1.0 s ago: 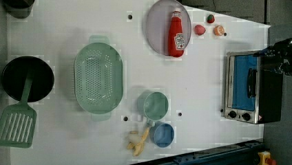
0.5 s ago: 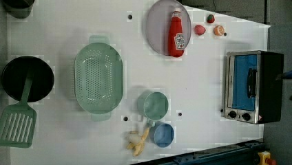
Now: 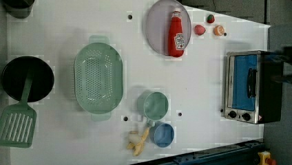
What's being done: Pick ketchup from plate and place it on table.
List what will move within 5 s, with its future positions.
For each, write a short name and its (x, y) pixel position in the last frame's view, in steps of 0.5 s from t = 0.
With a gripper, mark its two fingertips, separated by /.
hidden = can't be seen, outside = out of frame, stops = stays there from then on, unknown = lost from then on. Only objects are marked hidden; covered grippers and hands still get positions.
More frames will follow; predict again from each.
red ketchup bottle: (176, 34) (176, 34) (176, 34) (177, 33) (178, 31) (179, 29) (210, 28) (261, 37) (241, 68) (217, 79) (207, 81)
black robot gripper: (265, 57)/(272, 79) (209, 59)/(225, 68) (183, 53)/(199, 58) (175, 46)/(188, 50) (173, 44)/(184, 47) (171, 42)/(179, 45) (201, 41)/(210, 45) (248, 48)/(259, 54) (230, 77)/(240, 83) (213, 85)/(222, 91) (217, 81)/(228, 89)

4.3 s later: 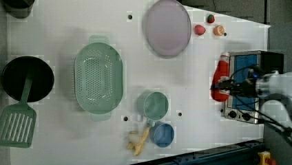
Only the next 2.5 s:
red ketchup bottle: (221, 78) (211, 80) (200, 82) (191, 83) stops
black robot gripper: (211, 87)/(219, 92) (216, 82)/(226, 90) (220, 78)/(232, 88) (226, 74)/(240, 87) (247, 75)/(261, 89) (268, 76)/(282, 92)

